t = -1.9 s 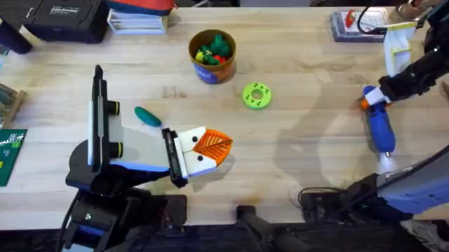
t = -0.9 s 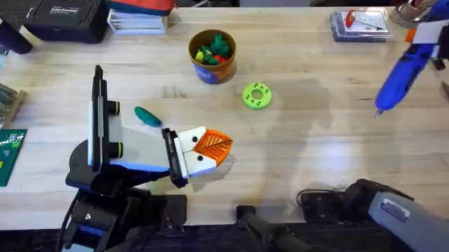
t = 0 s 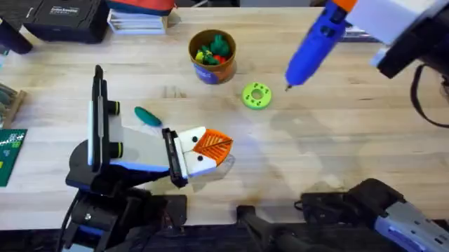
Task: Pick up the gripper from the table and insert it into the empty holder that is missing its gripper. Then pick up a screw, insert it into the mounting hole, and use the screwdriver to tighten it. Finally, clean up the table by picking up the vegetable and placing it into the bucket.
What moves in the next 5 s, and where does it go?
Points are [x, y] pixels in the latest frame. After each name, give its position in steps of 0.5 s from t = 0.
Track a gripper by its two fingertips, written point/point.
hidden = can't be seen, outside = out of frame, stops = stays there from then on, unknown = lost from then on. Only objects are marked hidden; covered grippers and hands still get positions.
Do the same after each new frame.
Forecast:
blue electric screwdriver: [321, 36] [250, 43] [207, 68] [193, 69] [199, 54] [208, 44] [222, 43] [231, 44] [217, 53] [203, 63] [197, 57]
right gripper: [333, 0]/[344, 0] [248, 13]/[263, 1] [191, 58]/[206, 36] [171, 63]/[188, 39] [177, 43]/[196, 19] [187, 31]/[206, 7] [206, 30]/[222, 8] [218, 32]/[231, 10] [205, 45]/[209, 21] [192, 59]/[188, 31] [185, 49]/[186, 24]

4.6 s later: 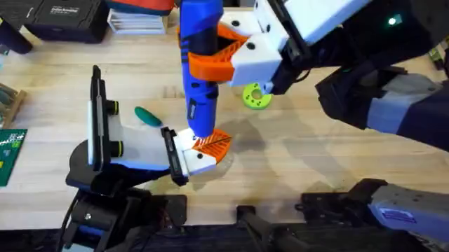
blue electric screwdriver: [201, 64] [196, 55] [190, 57] [192, 58] [191, 60] [190, 59] [190, 59] [207, 39] [253, 37] [291, 55] [310, 75]
right gripper: [189, 62]/[184, 34] [184, 46]/[187, 21] [177, 50]/[182, 25] [180, 53]/[185, 26] [179, 54]/[183, 28] [177, 52]/[181, 26] [177, 51]/[181, 26] [200, 22]/[208, 0] [244, 25]/[252, 8] [276, 44]/[285, 35] [288, 65]/[297, 60]

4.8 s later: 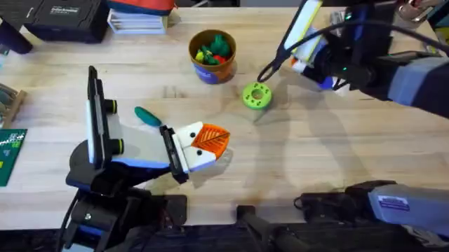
green toy cucumber: [148, 116] [148, 116] [148, 116] [148, 116] hidden hidden [153, 109] [177, 71] [201, 34] [214, 44] [214, 49]
left gripper: [229, 132]/[229, 135] [228, 131]/[229, 135] [221, 121]/[230, 134] [209, 104]/[231, 133] [182, 94]/[204, 127] [159, 90]/[167, 124] [163, 95]/[132, 123] [185, 59]/[159, 78] [206, 23]/[187, 34] [225, 30]/[196, 47] [230, 9]/[192, 23]
right gripper: [291, 63]/[301, 59] [283, 69]/[290, 62] [271, 77]/[286, 61] [256, 88]/[287, 58] [252, 87]/[287, 54] [251, 84]/[287, 51] [251, 84]/[287, 51] [251, 83]/[287, 50] [251, 81]/[286, 49] [253, 80]/[289, 47] [271, 69]/[314, 37]

